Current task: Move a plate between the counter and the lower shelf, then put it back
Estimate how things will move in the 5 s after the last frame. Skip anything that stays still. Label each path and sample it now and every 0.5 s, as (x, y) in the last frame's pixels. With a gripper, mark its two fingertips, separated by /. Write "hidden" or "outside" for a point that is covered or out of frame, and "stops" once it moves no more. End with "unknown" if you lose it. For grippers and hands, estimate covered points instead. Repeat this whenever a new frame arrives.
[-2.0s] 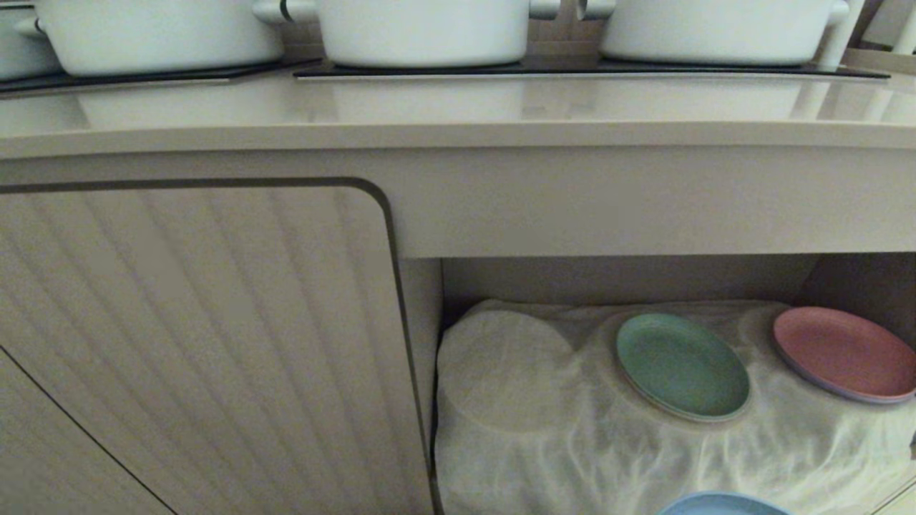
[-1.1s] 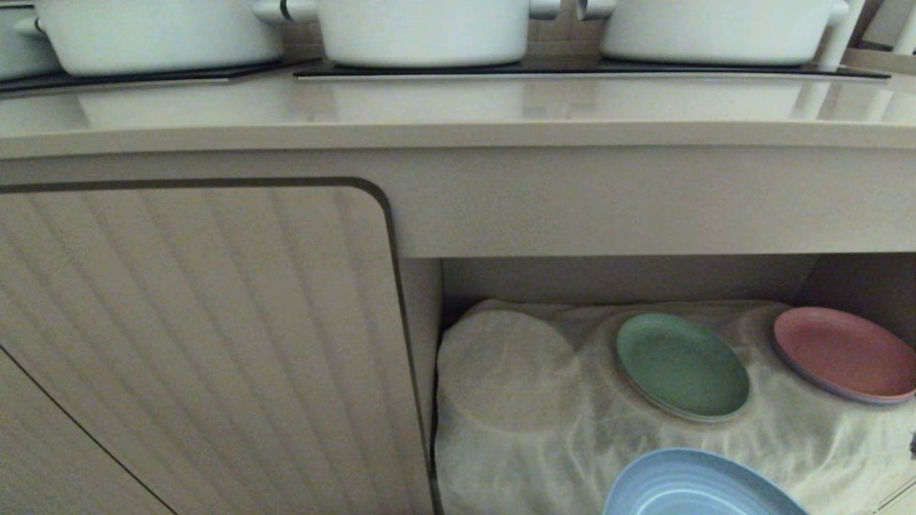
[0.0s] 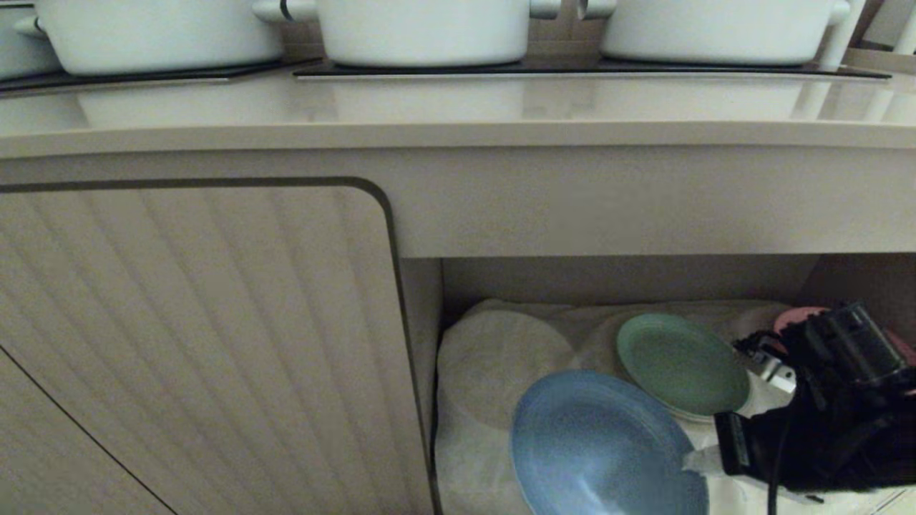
blue plate: (610, 455) (565, 433) (540, 389) (530, 383) (520, 376) stops
robot's right gripper: (687, 467)/(691, 468) (637, 435)/(640, 436) (605, 396)/(608, 398) (589, 384)/(593, 385) (581, 388)/(584, 390) (571, 384)/(574, 386) (573, 387)/(576, 389) (573, 388)/(576, 390) (567, 385)/(582, 393) (558, 380)/(598, 400) (562, 384)/(614, 408)

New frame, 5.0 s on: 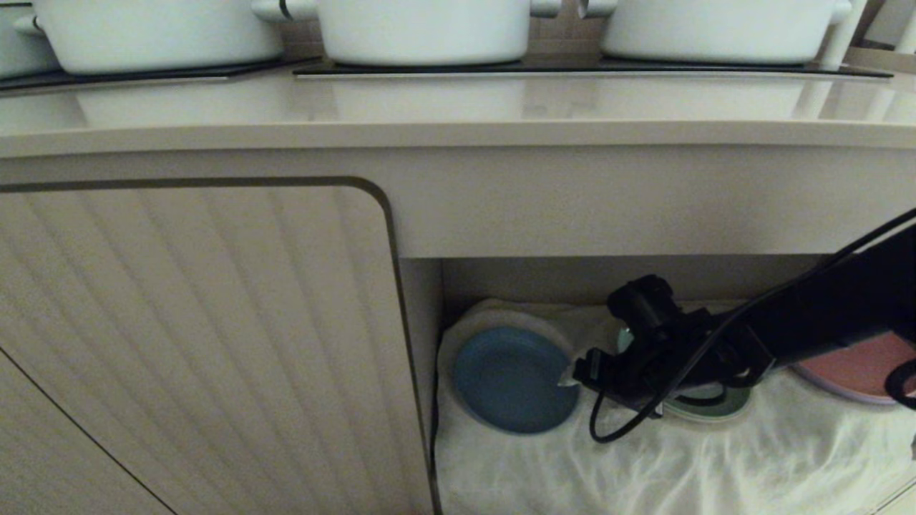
robot's right gripper: (562, 384)/(614, 408) (575, 391)/(634, 416) (617, 431)/(659, 447) (681, 476)/(684, 476) (756, 476)/(759, 477) (852, 466)/(855, 466) outside outside outside outside outside

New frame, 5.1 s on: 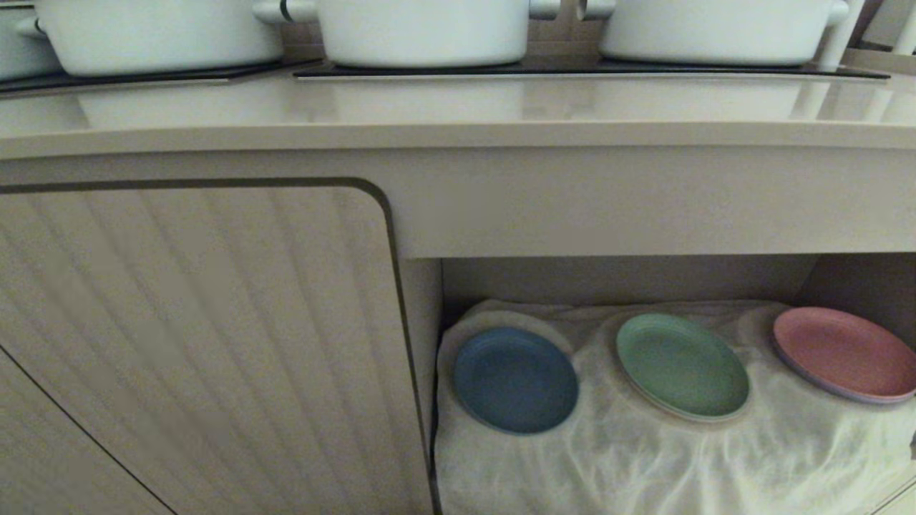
robot's right gripper: outside outside outside outside (889, 491)/(891, 490) (816, 500)/(818, 498) (754, 495)/(756, 493) (675, 471)/(676, 470) (625, 466)/(627, 466) (598, 429)/(600, 429) (585, 410)/(588, 410)

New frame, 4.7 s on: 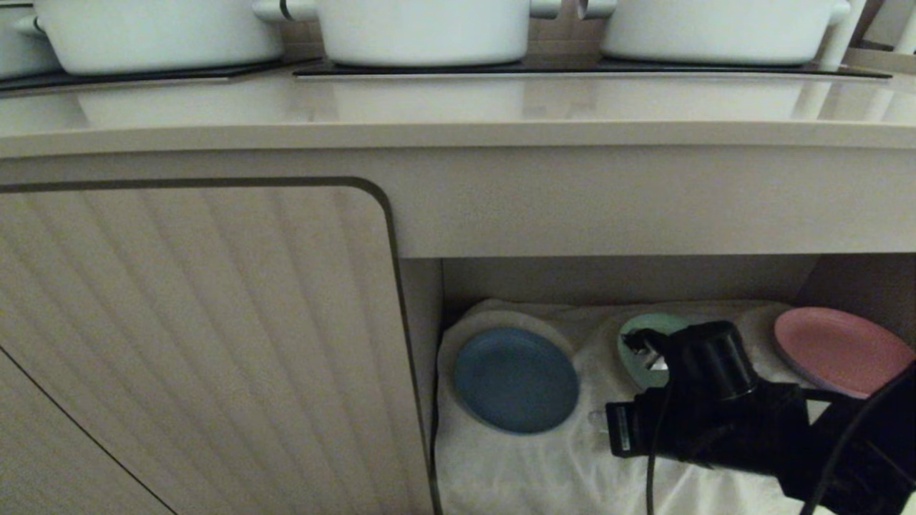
blue plate: (517, 379) (517, 379) (517, 379) (517, 379) (517, 379) (517, 379) (517, 379) (517, 379) (514, 384) (510, 393) (507, 401)
robot's right gripper: (592, 422)/(594, 421) (576, 400)/(596, 400) (559, 389)/(600, 390) (547, 387)/(595, 388) (542, 392)/(592, 393) (535, 386)/(586, 387) (532, 387)/(583, 388) (529, 385)/(580, 386) (538, 387)/(571, 387) (557, 389)/(559, 389) (561, 389)/(563, 389)

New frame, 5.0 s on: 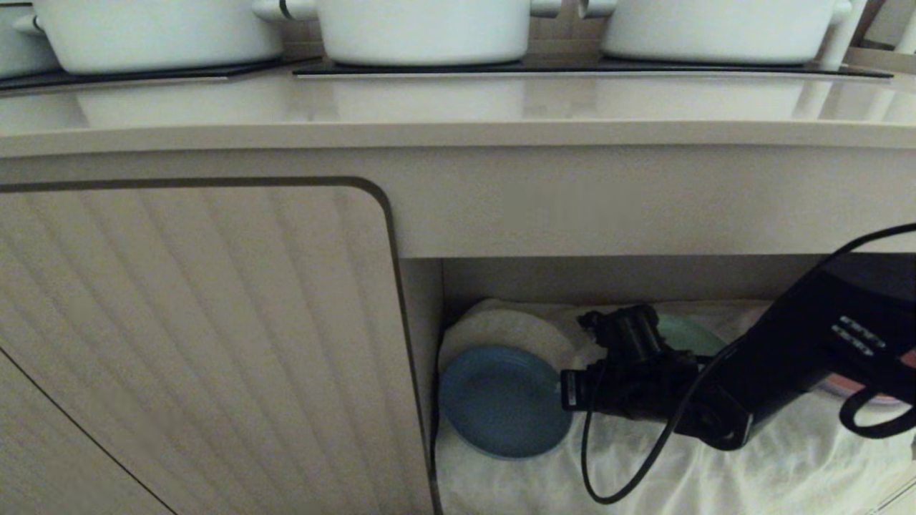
blue plate: (507, 401) (515, 401) (523, 402) (535, 405) (549, 408) (565, 416) (588, 430) (618, 447) (651, 474) (682, 508) (721, 514)
robot's right gripper: (561, 389)/(563, 389) (567, 395)/(570, 395) (579, 391)/(582, 391) (590, 390)/(593, 390) (609, 393)/(612, 393) (625, 399)/(628, 400) (651, 412)/(655, 412) (686, 436)/(689, 437) (724, 470)/(727, 471) outside outside

